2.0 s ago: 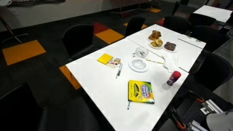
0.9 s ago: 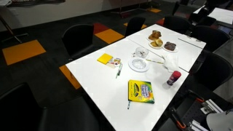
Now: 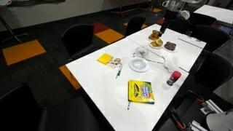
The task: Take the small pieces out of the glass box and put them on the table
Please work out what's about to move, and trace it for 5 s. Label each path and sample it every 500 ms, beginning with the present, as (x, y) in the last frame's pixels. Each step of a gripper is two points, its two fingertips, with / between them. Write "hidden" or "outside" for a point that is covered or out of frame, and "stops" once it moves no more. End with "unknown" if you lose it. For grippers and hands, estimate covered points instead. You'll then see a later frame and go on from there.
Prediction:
small brownish piece: (141, 54) (141, 54) (141, 54) (141, 54) (141, 54) (142, 54) (144, 53) (144, 52) (144, 46) (137, 43) (133, 47)
gripper: (162, 33)/(160, 36) (159, 34)/(156, 37) (151, 40)/(147, 42) (148, 46)/(144, 48) (146, 49)/(142, 51) (142, 52)/(139, 54) (144, 52)/(143, 53) (145, 51)/(145, 51) (143, 45)/(143, 45) (136, 39)/(136, 39) (134, 44)/(134, 44)

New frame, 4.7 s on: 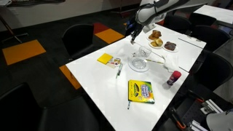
small brownish piece: (133, 43) (134, 51) (134, 56) stops
gripper: (133, 40)/(133, 40) (137, 48)/(136, 49) (140, 43)/(136, 46) (151, 37)/(144, 40) (154, 45)/(149, 47) (153, 50)/(148, 52) (151, 48)/(147, 49) (150, 49)/(146, 51) (150, 49)/(143, 52) (148, 50)/(144, 52) (146, 50)/(145, 50)

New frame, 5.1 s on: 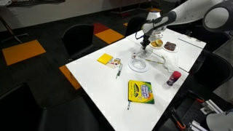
small silvery piece: (143, 50) (138, 44) (135, 45) (131, 50) (129, 52) stops
gripper: (144, 49)/(144, 49) (138, 42)/(138, 43) (135, 44)/(135, 44) (134, 49)/(133, 49) (136, 46)/(132, 47) (143, 39)/(136, 42) (150, 42)/(143, 44) (151, 47)/(145, 49) (150, 48)/(144, 49) (149, 46)/(143, 47) (156, 46)/(150, 47)

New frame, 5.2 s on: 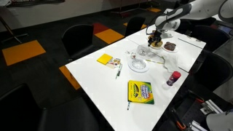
gripper: (155, 45)/(149, 46) (148, 44)/(142, 45) (143, 48)/(137, 49) (143, 48)/(137, 50) (145, 46)/(138, 47) (146, 45)/(140, 47) (148, 46)/(141, 48) (149, 48)/(142, 49) (149, 48)/(142, 49) (149, 48)/(143, 50) (148, 50)/(144, 51)

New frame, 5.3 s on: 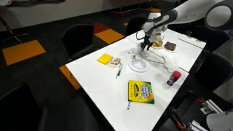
gripper: (147, 50)/(143, 51) (147, 50)/(143, 51) (147, 48)/(143, 50) (147, 48)/(143, 50) (144, 50)/(143, 50) (143, 48)/(141, 49) (142, 47)/(141, 47) (143, 48)/(140, 49) (143, 50)/(139, 51) (146, 49)/(140, 52) (146, 50)/(142, 52)

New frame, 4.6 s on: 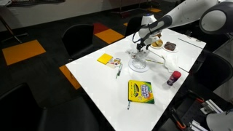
gripper: (146, 49)/(140, 52) (145, 51)/(142, 52) (143, 49)/(142, 49) (142, 42)/(142, 42) (133, 50)/(133, 50) (136, 51)/(134, 53) (146, 40)/(140, 43) (149, 43)/(143, 45) (149, 47)/(144, 48) (147, 49)/(142, 49) (147, 51)/(141, 52)

